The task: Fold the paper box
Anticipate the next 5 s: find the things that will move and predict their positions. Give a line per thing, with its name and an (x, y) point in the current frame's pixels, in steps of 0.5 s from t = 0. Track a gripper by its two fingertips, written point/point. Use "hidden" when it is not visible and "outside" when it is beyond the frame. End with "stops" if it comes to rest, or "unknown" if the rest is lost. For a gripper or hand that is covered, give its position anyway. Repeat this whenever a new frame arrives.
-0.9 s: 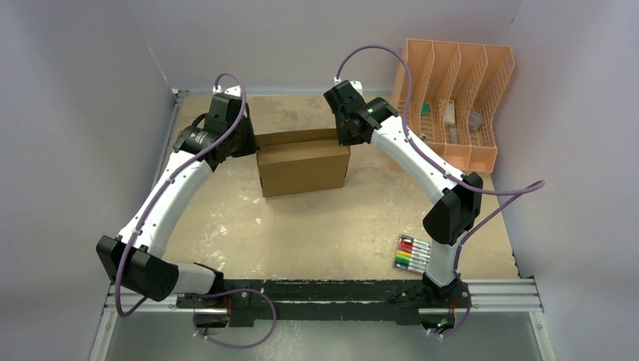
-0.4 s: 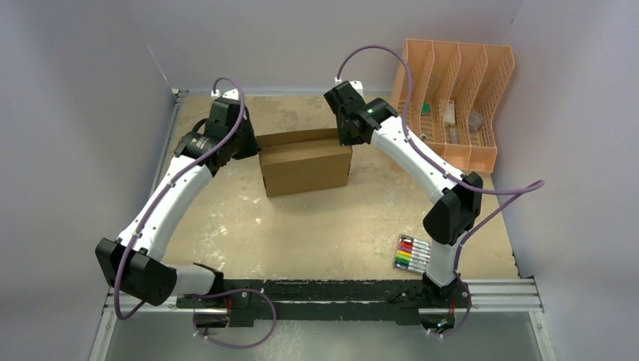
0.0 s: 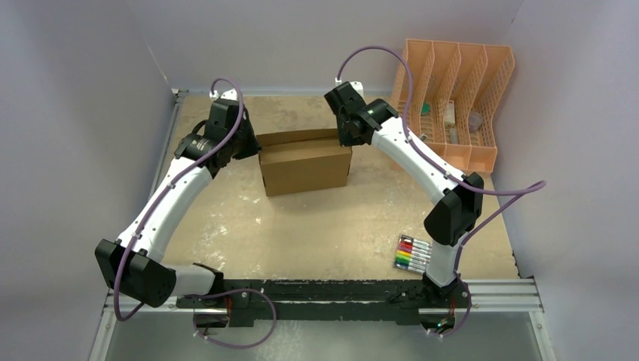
brown cardboard box: (305, 163) (303, 163) (301, 164) (300, 168) (300, 168) (300, 167) (300, 167) (300, 166) (300, 162) (300, 167) (304, 179)
robot's left gripper: (259, 146)/(260, 146) (253, 151)/(255, 151) (255, 154)/(256, 154) (247, 160)/(257, 159) (228, 145)/(251, 137) (241, 155)/(251, 150) (245, 159)/(255, 154) (250, 161)/(256, 158) (253, 154)/(258, 152) (252, 161)/(258, 158) (252, 192)/(260, 188)
robot's right gripper: (350, 141)/(350, 141) (347, 141)/(347, 141) (347, 143)/(347, 143) (339, 149)/(356, 147) (346, 125)/(365, 127) (345, 139)/(351, 140) (344, 146)/(349, 146) (342, 151)/(347, 150) (339, 142)/(343, 141) (337, 149)/(343, 148) (346, 186)/(353, 184)

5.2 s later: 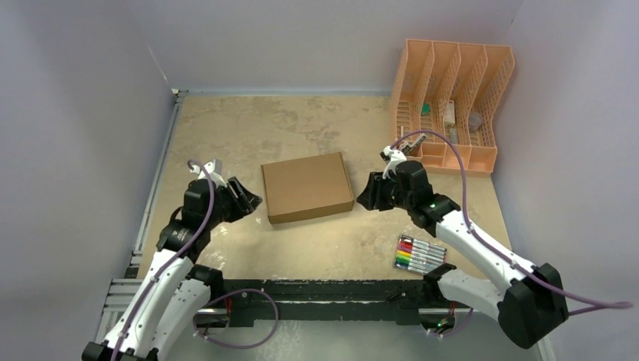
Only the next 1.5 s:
robot's left gripper: (249, 204)/(260, 199) (211, 186)/(236, 177) (166, 198)/(194, 179) (160, 208)/(186, 185)
robot's right gripper: (358, 198)/(368, 196) (375, 182)/(402, 180) (429, 176)/(464, 179) (433, 185)/(469, 189)

